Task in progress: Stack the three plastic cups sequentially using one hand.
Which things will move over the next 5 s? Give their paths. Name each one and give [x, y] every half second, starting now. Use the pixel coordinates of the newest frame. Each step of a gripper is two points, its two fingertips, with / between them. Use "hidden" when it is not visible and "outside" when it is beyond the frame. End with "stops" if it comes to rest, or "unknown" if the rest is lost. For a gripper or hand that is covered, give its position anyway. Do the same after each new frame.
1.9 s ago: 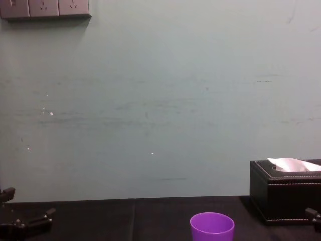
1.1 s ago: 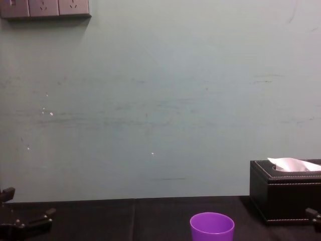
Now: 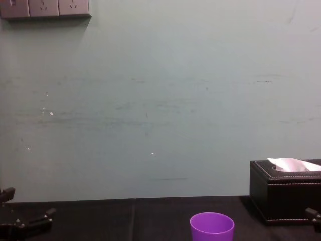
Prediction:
right gripper: [307, 212]/[320, 195] [307, 212]/[320, 195] [307, 210]/[320, 193] [313, 205]/[320, 189] outside outside outside outside outside outside outside

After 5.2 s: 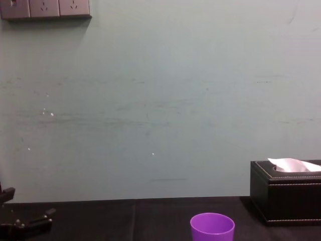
yellow-green plastic cup: hidden hidden hidden hidden hidden [308, 240] [292, 222] [257, 197] [230, 185] [217, 187] [211, 192]
right gripper: outside outside outside outside outside outside [286, 221]/[306, 204] [244, 190]/[269, 176] [217, 177]/[240, 165] [204, 180]/[225, 167] [198, 186]/[219, 173]

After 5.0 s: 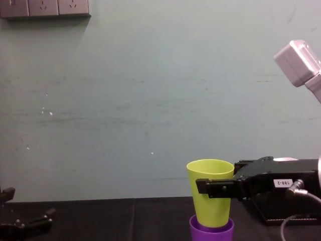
yellow-green plastic cup: [211, 192] [211, 199] [211, 215] [212, 235] stops
right gripper: [198, 185]/[219, 172] [198, 194]/[218, 180] [197, 200]/[220, 183] [195, 201]/[224, 180] [204, 197]/[232, 174] [228, 226]/[247, 194] [233, 235]/[250, 219] [237, 240]/[251, 240] outside outside outside

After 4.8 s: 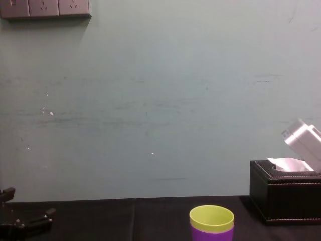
blue plastic cup: hidden hidden hidden hidden hidden [218, 232] [219, 206] [215, 189] [211, 185] [211, 188] [212, 194]
right gripper: outside outside outside outside outside [203, 233]/[225, 222] [204, 205]/[225, 187] [200, 187]/[220, 172] [197, 183]/[216, 168] [198, 186]/[216, 171] [198, 192]/[217, 177]

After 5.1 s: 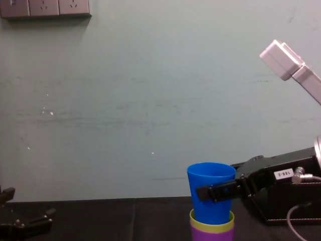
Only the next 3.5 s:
blue plastic cup: [212, 195] [212, 196] [212, 230] stops
right gripper: [198, 194]/[217, 178] [198, 195]/[218, 179] [197, 196]/[217, 176] [197, 196]/[217, 176] [208, 183]/[230, 165] [234, 171]/[260, 156] [259, 184]/[284, 170] [263, 190]/[288, 177]

